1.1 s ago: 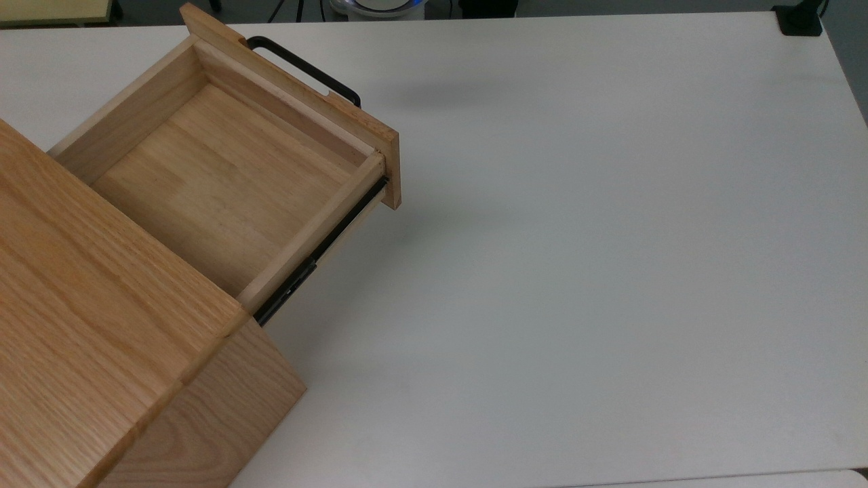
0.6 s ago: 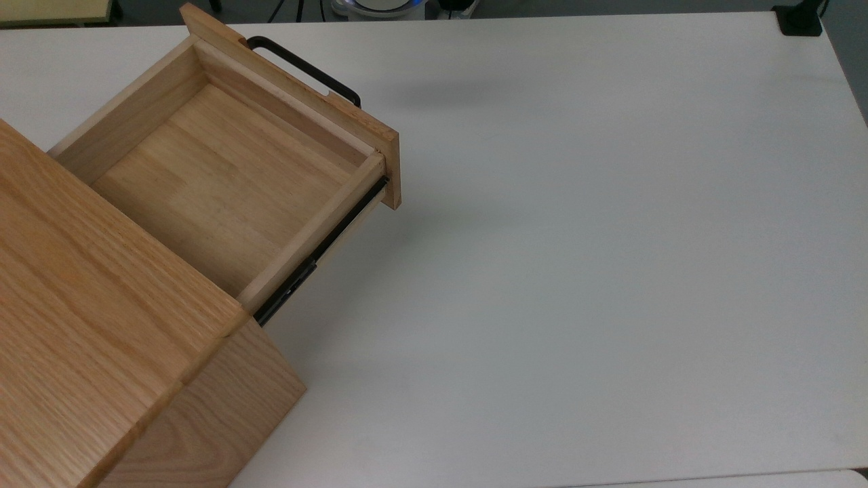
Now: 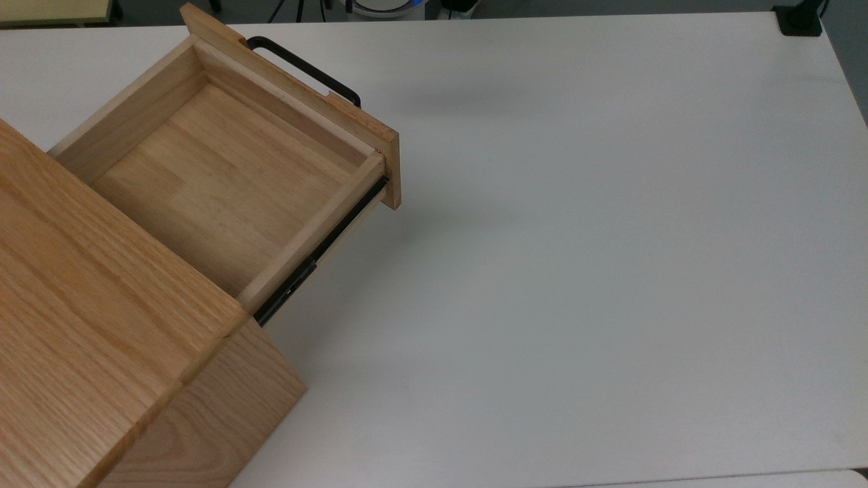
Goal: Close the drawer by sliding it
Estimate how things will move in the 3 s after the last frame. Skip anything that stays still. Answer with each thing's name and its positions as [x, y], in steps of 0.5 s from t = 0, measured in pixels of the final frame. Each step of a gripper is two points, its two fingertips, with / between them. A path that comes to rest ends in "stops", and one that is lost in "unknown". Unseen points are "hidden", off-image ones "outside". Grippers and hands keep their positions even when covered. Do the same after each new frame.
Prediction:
wooden drawer with black handle: [224, 169] [224, 169] [205, 187] [148, 242] [90, 297] [58, 327] [58, 328]
gripper: [339, 12]/[359, 16] [345, 54]/[353, 57] [327, 95]/[334, 98] [264, 149]/[269, 153] [189, 201]/[195, 205] [167, 225]/[173, 230] [182, 184]/[211, 203]

